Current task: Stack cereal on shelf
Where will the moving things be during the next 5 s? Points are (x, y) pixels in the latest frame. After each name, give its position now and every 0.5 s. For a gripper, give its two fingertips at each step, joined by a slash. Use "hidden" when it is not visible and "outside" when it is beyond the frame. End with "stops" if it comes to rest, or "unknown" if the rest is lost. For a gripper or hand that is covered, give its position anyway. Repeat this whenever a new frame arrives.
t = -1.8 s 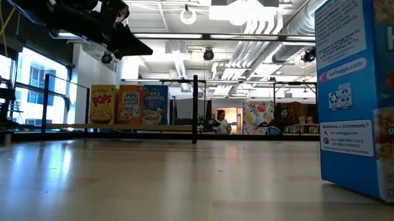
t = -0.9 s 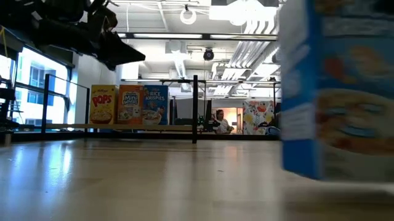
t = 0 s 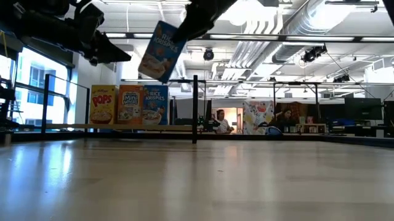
blue Rice Krispies box: (162, 52) (148, 68) (153, 94) (155, 98) (158, 103) (155, 103) (151, 103) stops
robot's left gripper: (131, 58)/(131, 58) (129, 64)/(129, 64) (128, 68)/(128, 68) (128, 79)/(128, 79) (132, 86)/(132, 86) (135, 89)/(135, 89) (137, 96)/(137, 96) (140, 98)/(140, 98) (141, 97)/(141, 97) (137, 100)/(137, 100) (136, 101)/(136, 101)
robot's right gripper: (172, 41)/(173, 44) (156, 58)/(157, 59) (159, 83)/(160, 83) (159, 86)/(161, 86) (155, 82)/(157, 80) (178, 81)/(179, 80) (171, 87)/(171, 87) (166, 90)/(166, 90) (166, 89)/(166, 89) (176, 87)/(176, 87) (148, 73)/(148, 73)

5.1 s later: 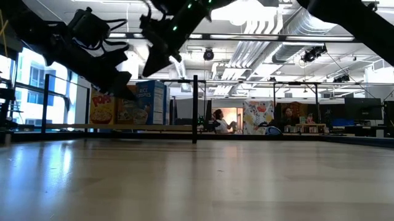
robot's left gripper: (136, 99)/(136, 99) (138, 100)/(138, 100) (141, 99)/(141, 99) (144, 102)/(144, 102) (146, 96)/(146, 96) (148, 93)/(148, 93) (148, 88)/(148, 88) stops
robot's right gripper: (145, 77)/(145, 77) (152, 89)/(152, 89) (154, 89)/(154, 89) (160, 91)/(160, 91) (158, 90)/(158, 90) (139, 78)/(139, 78) (177, 72)/(177, 72) (279, 63)/(279, 63) (318, 59)/(323, 67) outside outside

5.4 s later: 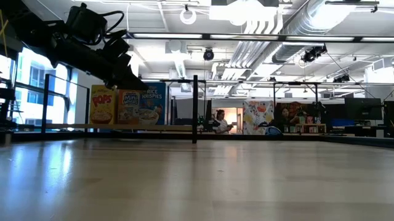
orange Mini Wheats box: hidden hidden hidden hidden hidden (193, 59) (182, 72) (161, 97) (162, 115) stops
robot's left gripper: (148, 88)/(148, 88) (148, 88)/(148, 88) (148, 89)/(148, 89) (148, 89)/(148, 89) (148, 89)/(148, 89) (148, 89)/(148, 89) (149, 88)/(149, 88) (149, 87)/(149, 87) (150, 87)/(150, 87) (153, 83)/(153, 83) (153, 76)/(152, 74)
robot's right gripper: outside outside outside outside outside (269, 41)/(275, 52) (185, 70)/(189, 77) (169, 95)/(174, 98) (160, 98)/(168, 102) (193, 58)/(193, 65) (189, 100)/(190, 100)

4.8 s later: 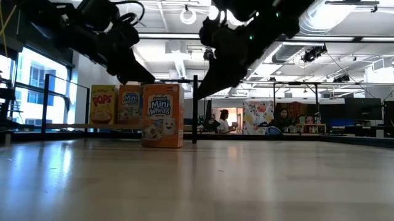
orange Mini Wheats box: (163, 115) (157, 116) (152, 116) (147, 116) (143, 111) (136, 108) (130, 104) (125, 102) stops
robot's left gripper: (154, 80)/(154, 80) (156, 69)/(150, 62) (156, 84)/(150, 80) (153, 95)/(148, 92) (148, 93)/(144, 92) (119, 79)/(116, 79) (126, 85)/(124, 86) (128, 85)/(126, 88) (127, 79)/(126, 83) (128, 69)/(127, 70) (119, 83)/(119, 83)
robot's right gripper: (197, 97)/(197, 97) (178, 110)/(179, 110) (169, 111)/(169, 111) (168, 110)/(168, 110) (167, 110)/(167, 110) (166, 110)/(166, 110) (166, 109)/(166, 109) (166, 109)/(166, 109) (166, 109)/(166, 109) (166, 110)/(166, 110) (184, 92)/(184, 92)

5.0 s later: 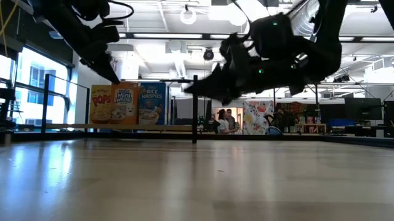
robot's left gripper: (119, 83)/(119, 83) (126, 88)/(126, 88) (113, 101)/(113, 101) (107, 106)/(107, 106) (111, 104)/(111, 104) (109, 102)/(109, 102) (113, 85)/(113, 85) (116, 58)/(116, 58) (78, 25)/(76, 15) outside outside
robot's right gripper: (184, 92)/(184, 92) (198, 80)/(198, 80) (199, 84)/(199, 84) (199, 84)/(199, 84) (199, 84)/(199, 84) (199, 84)/(199, 84) (198, 81)/(198, 81) (215, 70)/(215, 70) (254, 52)/(254, 52) (314, 10)/(314, 10) outside

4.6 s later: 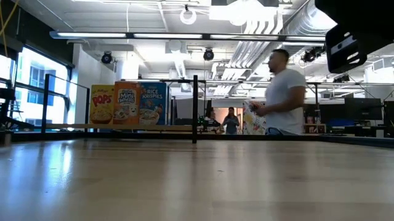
yellow Corn Pops box: hidden hidden hidden hidden hidden hidden hidden (1, 76) (63, 72) (92, 74) (98, 79)
robot's left gripper: outside outside outside outside outside outside outside outside (66, 49)/(61, 46) (94, 57)/(90, 56) (97, 62)/(94, 62)
robot's right gripper: outside outside outside outside (311, 3)/(311, 3) (309, 6)/(309, 6) (309, 5)/(309, 5) (275, 4)/(275, 4) (247, 26)/(247, 26) (248, 28)/(248, 28) (256, 18)/(256, 18)

